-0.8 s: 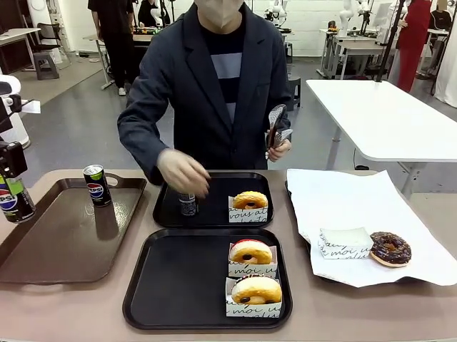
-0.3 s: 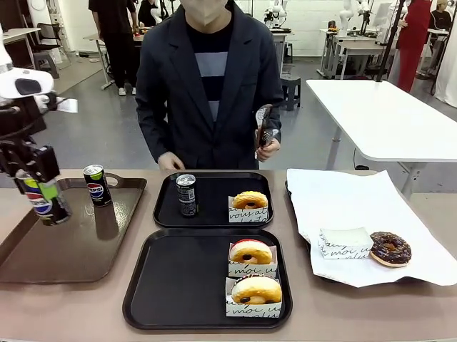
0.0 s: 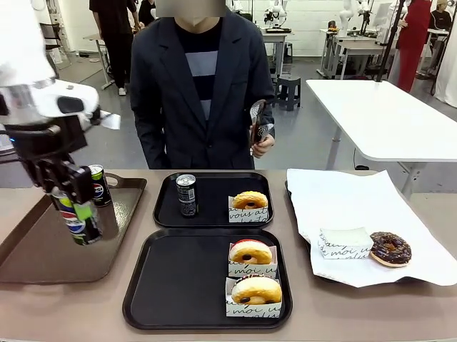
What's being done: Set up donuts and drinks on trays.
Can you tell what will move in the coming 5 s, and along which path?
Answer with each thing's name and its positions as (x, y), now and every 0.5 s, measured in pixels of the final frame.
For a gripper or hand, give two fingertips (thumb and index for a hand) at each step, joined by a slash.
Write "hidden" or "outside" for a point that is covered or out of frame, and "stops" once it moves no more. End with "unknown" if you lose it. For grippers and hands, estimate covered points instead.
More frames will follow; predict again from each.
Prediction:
black Pepsi can: (79, 217) (122, 238) (158, 250) (167, 249) (174, 248) stops
white printed paper box: (346, 244) (346, 244) (346, 244) (346, 244) (340, 237) (313, 204) (286, 171) (247, 149) (214, 145) (214, 147) (214, 150)
chocolate glazed donut: (390, 249) (390, 249) (390, 249) (390, 249) (390, 249) (390, 249) (390, 249) (390, 249) (385, 243) (373, 227) (362, 210)
hand on the left: outside outside outside outside (255, 144)/(258, 149) (254, 143)/(258, 151) (253, 143)/(257, 153) (232, 139)/(235, 152) (203, 134)/(204, 148) stops
hand on the right: (253, 131)/(257, 144) (255, 130)/(260, 144) (263, 130)/(269, 147) (278, 133)/(283, 148) (291, 136)/(296, 150) (295, 137)/(302, 151) (298, 139)/(308, 151) (310, 149)/(322, 159) (327, 165)/(339, 173) (330, 170)/(342, 176) (333, 174)/(346, 180)
robot's left gripper: (79, 214)/(60, 206) (135, 246)/(117, 234) (165, 254)/(148, 244) (179, 252)/(162, 242) (182, 252)/(164, 240) (183, 242)/(155, 224) (166, 236)/(137, 217) (149, 235)/(119, 217) (152, 237)/(123, 218) (153, 237)/(124, 218) (122, 178)/(89, 175)

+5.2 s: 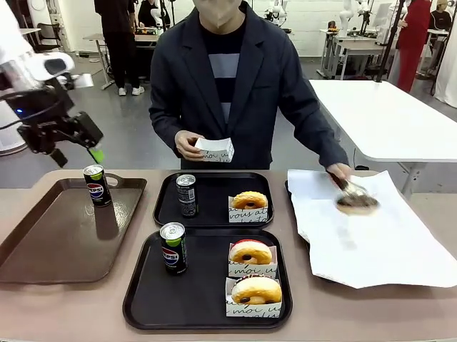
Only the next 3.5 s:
white printed paper box: (214, 150) (217, 154) (221, 158) (226, 164) (241, 182) (244, 185) stops
chocolate glazed donut: (357, 204) (309, 185) (262, 167) (226, 156) (241, 176) (244, 180) stops
hand on the left: (204, 138)/(202, 152) (205, 142)/(206, 155) (207, 147)/(210, 157) (211, 154)/(215, 163) (225, 170)/(226, 180) outside outside outside
hand on the right: (334, 176)/(347, 182) (315, 158)/(324, 165) (296, 141)/(301, 149) (281, 127)/(282, 136) (282, 127)/(284, 140) (274, 127)/(276, 141) (264, 128)/(266, 142) (256, 129)/(258, 143)
robot's left gripper: (98, 160)/(65, 165) (63, 156)/(31, 171) (61, 157)/(29, 172) (55, 157)/(33, 179) (38, 147)/(35, 176) (21, 153)/(21, 184) (14, 160)/(16, 190) (14, 160)/(16, 190)

